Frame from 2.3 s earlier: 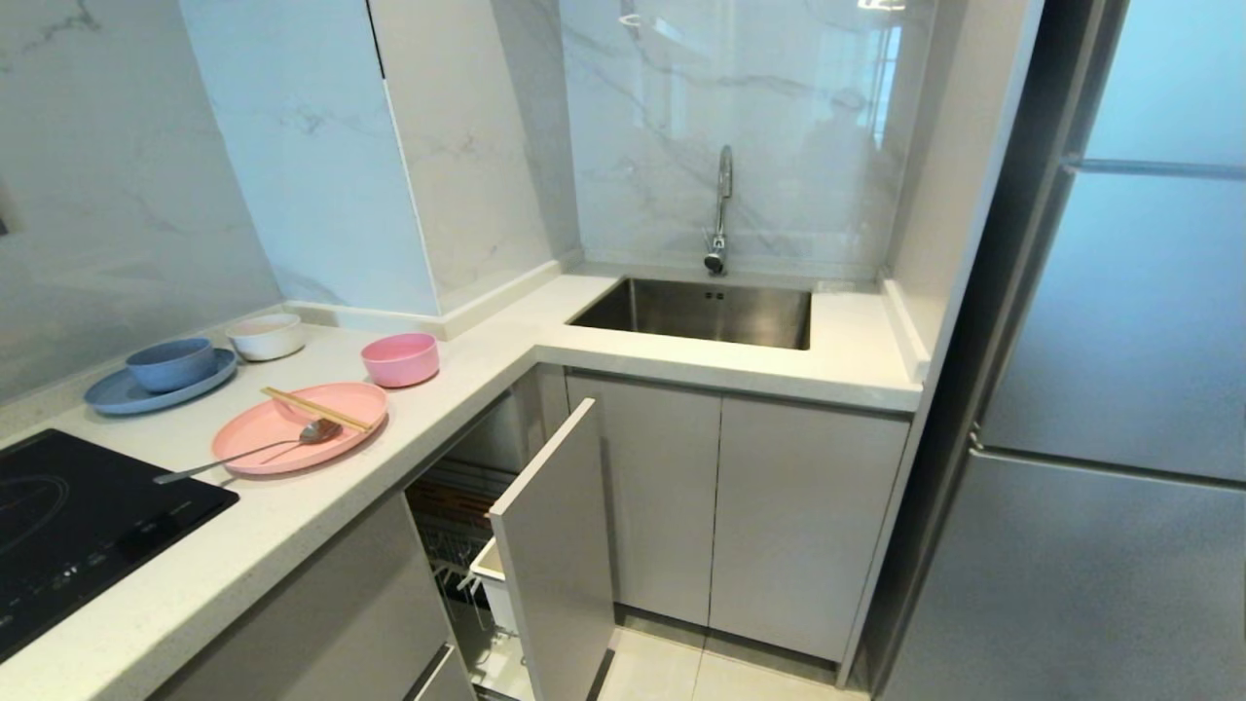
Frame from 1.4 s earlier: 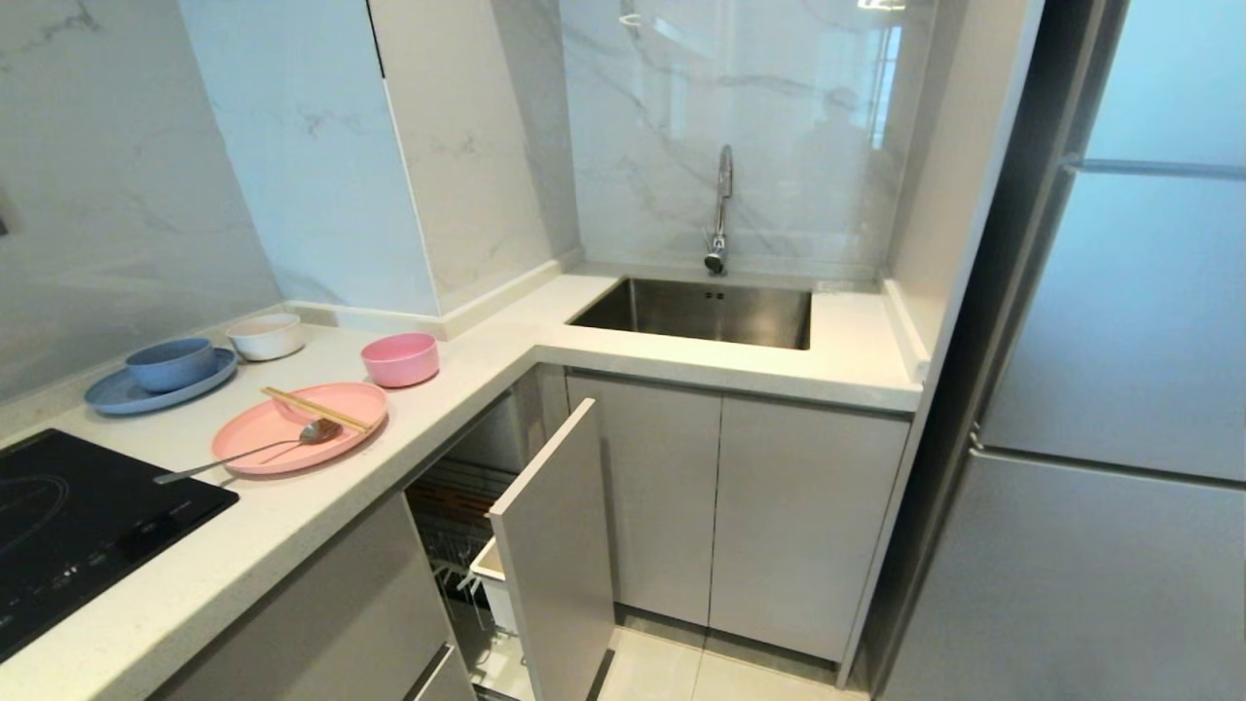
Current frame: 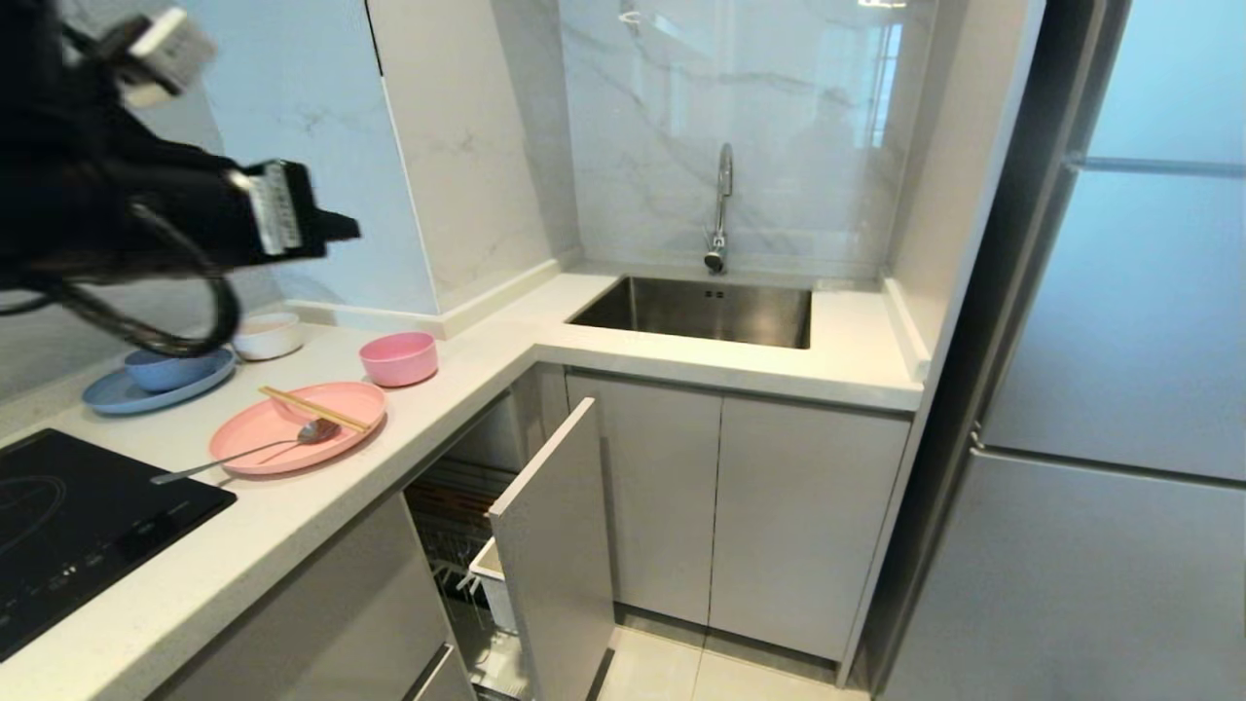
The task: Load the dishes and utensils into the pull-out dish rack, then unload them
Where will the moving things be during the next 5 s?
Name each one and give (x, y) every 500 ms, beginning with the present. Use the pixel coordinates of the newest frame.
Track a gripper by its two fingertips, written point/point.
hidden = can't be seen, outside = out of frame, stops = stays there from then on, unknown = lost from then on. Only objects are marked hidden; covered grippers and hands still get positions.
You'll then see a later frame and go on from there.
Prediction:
robot's left gripper: (352, 229)/(354, 229) (487, 337)/(488, 337) (504, 414)/(505, 414) (526, 439)/(527, 439) (532, 455)/(533, 455) (520, 457)/(552, 458) (515, 460)/(568, 462) (520, 474)/(580, 477) (527, 480)/(591, 483) (543, 484)/(608, 488) (557, 486)/(624, 491)

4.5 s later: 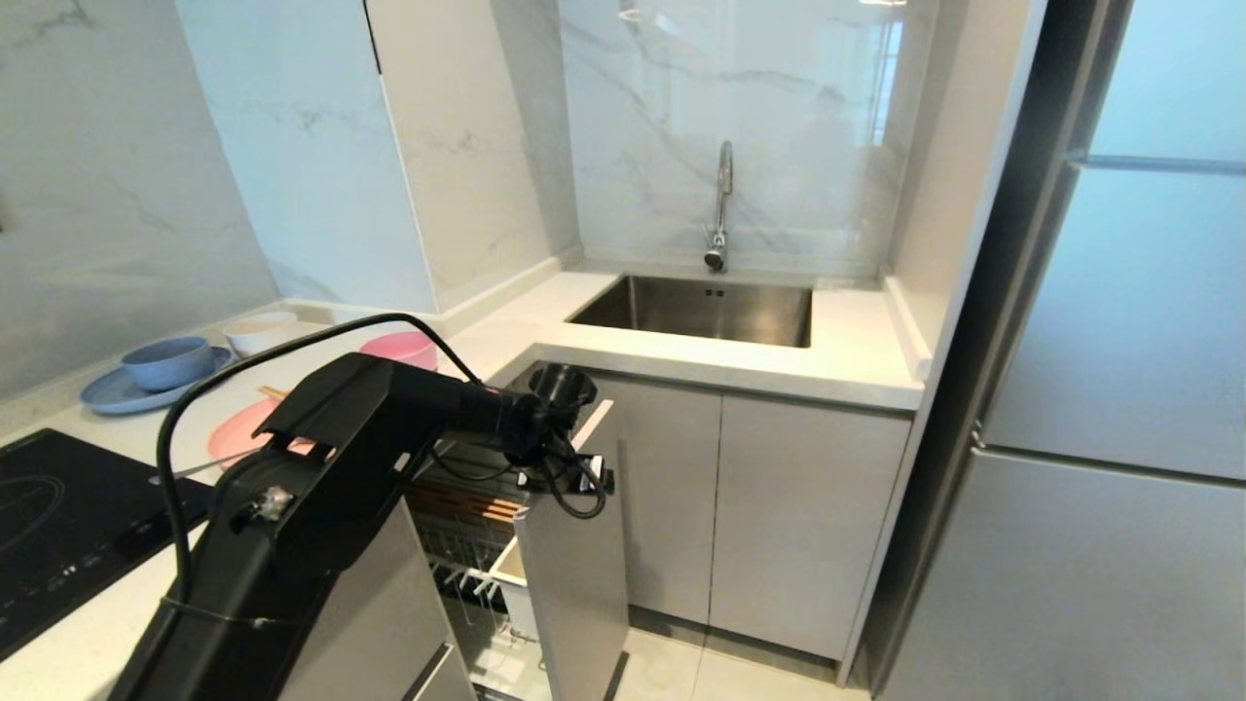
pull-out dish rack drawer: (545, 567) (550, 569) (554, 569) (560, 571) (566, 574) (578, 579) (584, 580) stops
robot's left gripper: (544, 484)/(609, 488) (558, 486)/(625, 492) (570, 491)/(638, 498) (583, 496)/(652, 503) (607, 492)/(677, 502) (623, 494)/(693, 510) (645, 503)/(716, 521) (665, 506)/(737, 527) (680, 516)/(753, 539) (684, 517)/(758, 540) (664, 505)/(738, 526)

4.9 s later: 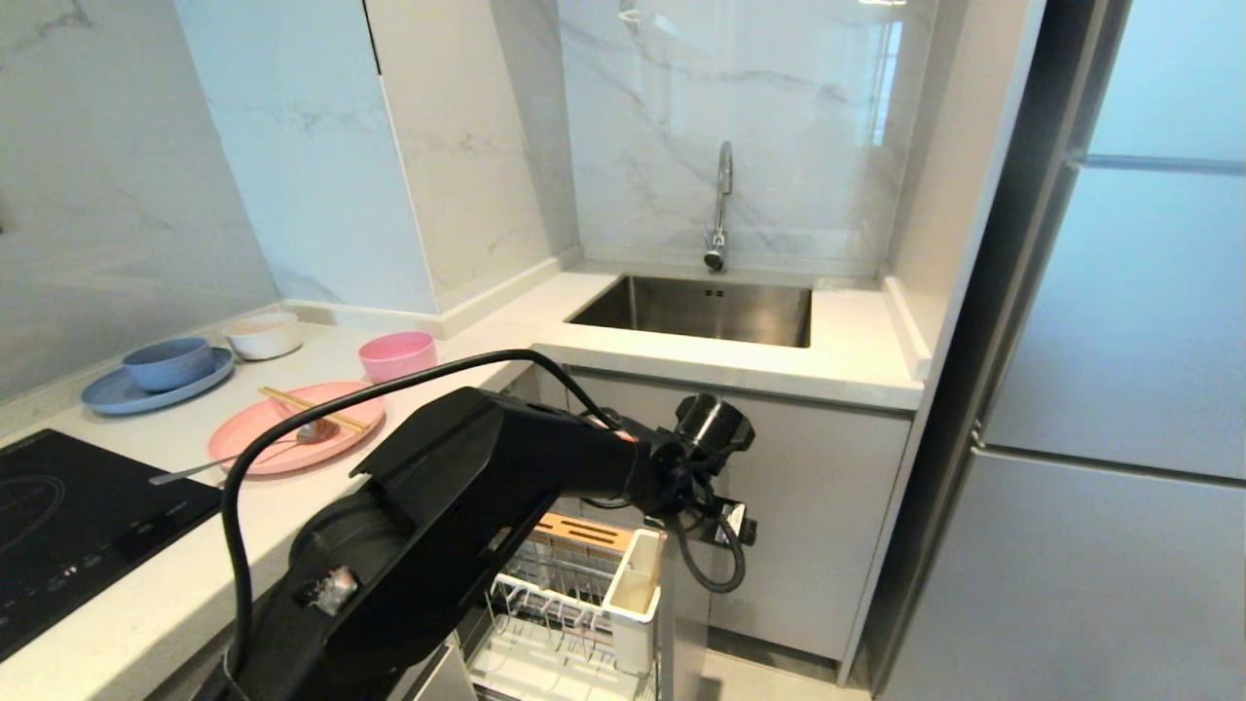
robot's left gripper: (672, 511)/(746, 532) (640, 485)/(715, 504) (626, 416)/(681, 424) (513, 251)/(516, 251) (44, 133)/(47, 132) outside outside outside outside stops

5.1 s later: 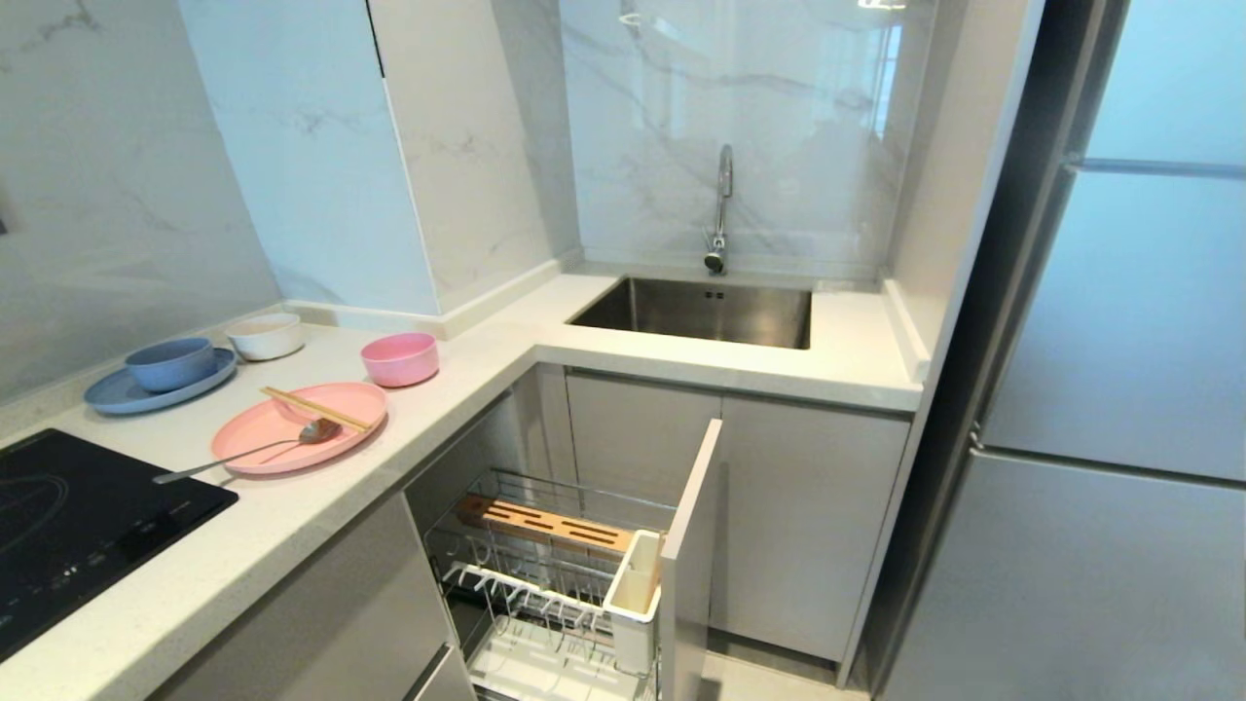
pull-out dish rack drawer: (592, 584) (590, 577) (585, 554) (581, 531) (573, 506) (564, 477) (552, 451) (545, 433) (537, 415) (533, 405) (533, 405)
pink bowl: (399, 358) (390, 347) (359, 316) (327, 282) (286, 248) (229, 209) (156, 166) (96, 126) (36, 86) (4, 64) (4, 64)

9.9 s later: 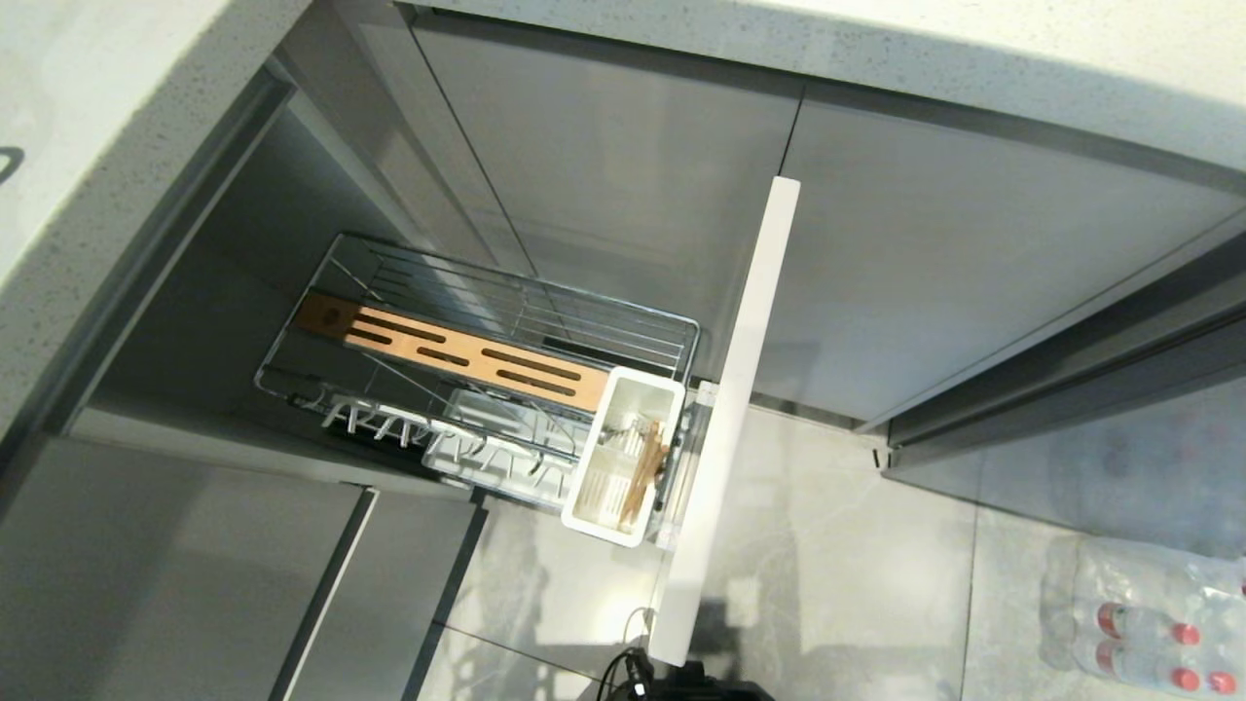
pink bowl: hidden hidden hidden hidden hidden (82, 8) (280, 54) (451, 170) (519, 261) (524, 281) (526, 294)
robot's left gripper: outside outside outside outside outside outside outside (445, 63)/(446, 57) (505, 198)/(505, 194) (498, 212)/(498, 208) (500, 237)/(500, 234)

